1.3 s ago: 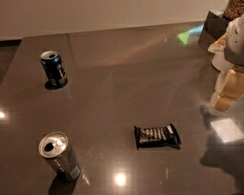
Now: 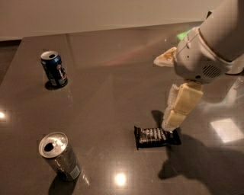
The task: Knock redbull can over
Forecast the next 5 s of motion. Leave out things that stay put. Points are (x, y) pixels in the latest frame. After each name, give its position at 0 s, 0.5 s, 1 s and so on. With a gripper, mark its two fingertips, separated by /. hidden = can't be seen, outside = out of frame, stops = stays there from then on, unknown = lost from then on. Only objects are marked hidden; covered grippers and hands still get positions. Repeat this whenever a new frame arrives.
slim silver Red Bull can: (60, 157) (60, 157) (60, 157) (60, 157) (60, 157) (60, 157) (60, 157) (61, 153) (69, 142) (81, 128) (92, 113)
robot gripper with cream fingers: (165, 128)/(154, 62) (136, 154)/(121, 80) (109, 168)/(98, 89) (93, 178)/(84, 96) (77, 188)/(71, 103) (64, 193)/(59, 110) (53, 193)/(50, 124) (49, 175)/(48, 130) (57, 159)/(55, 125) (70, 144)/(66, 114) (83, 128)/(77, 103)

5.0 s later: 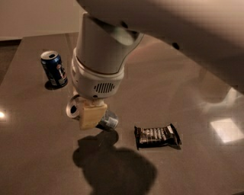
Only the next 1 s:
slim silver Red Bull can: (92, 113) (98, 114) (101, 115)
robot gripper with cream fingers: (83, 128)/(77, 103) (89, 130)/(84, 105) (94, 130)/(89, 108)

